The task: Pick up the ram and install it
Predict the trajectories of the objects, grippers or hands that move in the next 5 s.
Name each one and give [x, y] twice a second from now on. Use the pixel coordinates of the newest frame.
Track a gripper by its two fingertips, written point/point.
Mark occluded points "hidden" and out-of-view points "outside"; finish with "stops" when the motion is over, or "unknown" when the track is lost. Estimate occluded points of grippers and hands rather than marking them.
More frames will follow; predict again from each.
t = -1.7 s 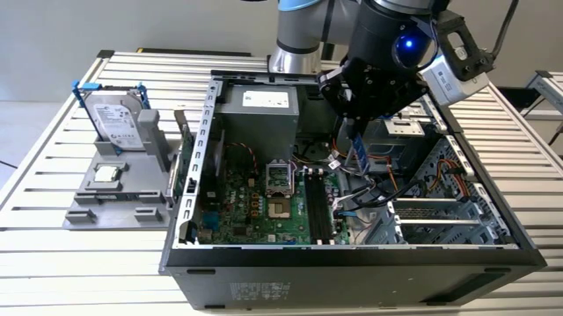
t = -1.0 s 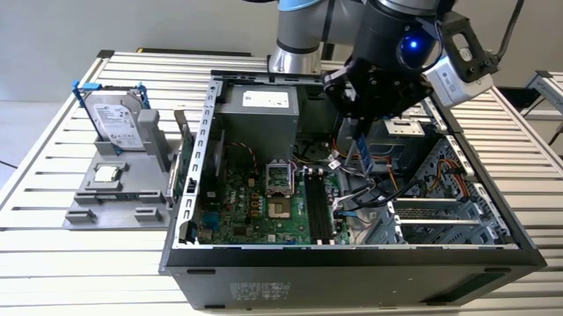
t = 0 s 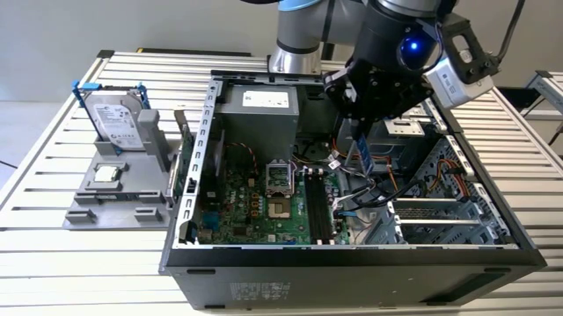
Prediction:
blue RAM stick: [360, 140] [360, 141] [359, 142] [358, 144] [358, 146] [357, 147] [356, 149] [356, 150] stops
gripper: [359, 136]/[359, 136] [358, 137]/[358, 137] [358, 138]/[358, 138] [357, 140]/[357, 140] [356, 142]/[356, 142] [356, 143]/[356, 143] [355, 144]/[355, 144] [355, 146]/[355, 146] stops

